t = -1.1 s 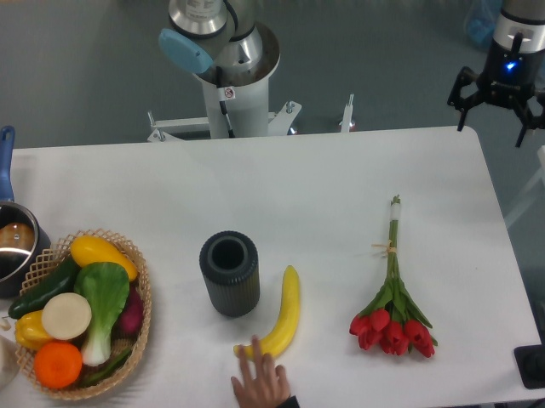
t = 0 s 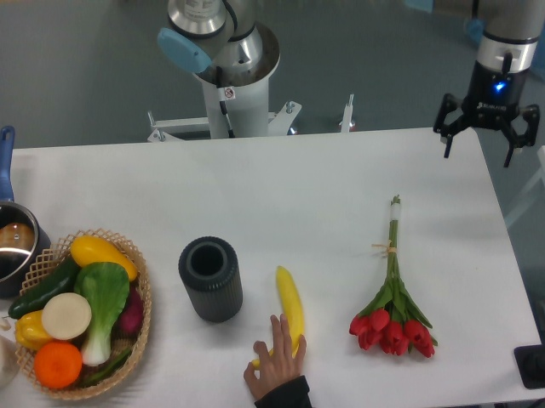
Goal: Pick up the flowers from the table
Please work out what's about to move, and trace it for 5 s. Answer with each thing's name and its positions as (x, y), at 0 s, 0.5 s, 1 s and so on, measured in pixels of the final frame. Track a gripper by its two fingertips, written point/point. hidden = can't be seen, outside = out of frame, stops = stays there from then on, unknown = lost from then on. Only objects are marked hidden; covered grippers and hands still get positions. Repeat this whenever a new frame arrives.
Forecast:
bouquet of red tulips: (393, 302) (393, 302) (393, 302) (393, 302) (393, 302) (393, 302) (393, 302) (391, 301) (390, 299) (400, 294) (410, 288)
gripper: (502, 164)/(447, 156) (467, 208)/(415, 198) (432, 249)/(387, 236) (422, 270)/(378, 255) (422, 286)/(379, 272) (413, 290)/(370, 276) (409, 292)/(367, 277) (405, 292)/(368, 279) (397, 290)/(375, 282) (397, 285)/(383, 280) (409, 277)/(394, 273)

